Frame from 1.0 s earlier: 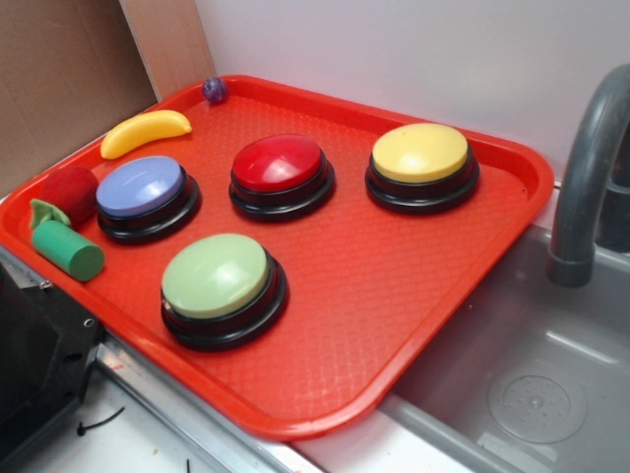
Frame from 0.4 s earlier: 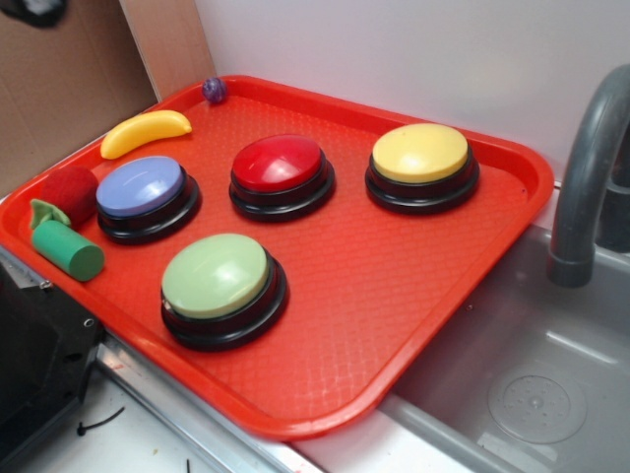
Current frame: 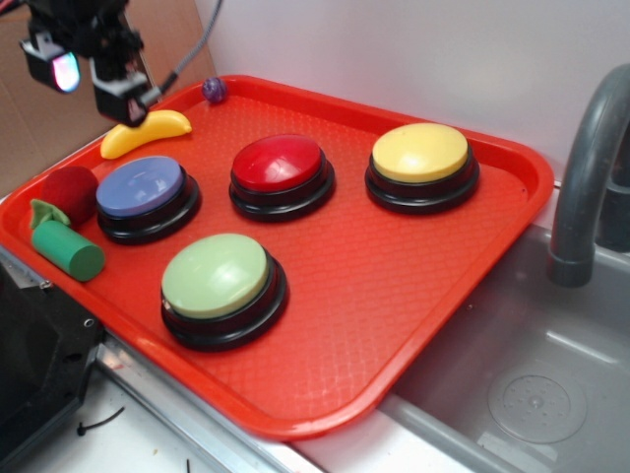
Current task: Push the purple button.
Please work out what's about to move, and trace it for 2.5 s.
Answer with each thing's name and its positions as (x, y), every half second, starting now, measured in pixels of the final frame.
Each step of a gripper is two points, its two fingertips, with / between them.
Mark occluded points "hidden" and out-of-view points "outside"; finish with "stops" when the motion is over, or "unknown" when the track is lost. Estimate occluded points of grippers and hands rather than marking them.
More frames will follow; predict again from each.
purple button with black base: (148, 199) (138, 206) (107, 221) stops
green cylinder: (68, 250) (61, 250) (40, 249) hidden hidden hidden
red plush strawberry: (66, 198) (59, 198) (36, 198) (34, 196) stops
robot's right gripper: (73, 86)/(130, 114) (134, 153)/(170, 187) (133, 174)/(166, 208) (109, 109)/(146, 139) (84, 95)/(124, 124) (59, 100)/(101, 129)

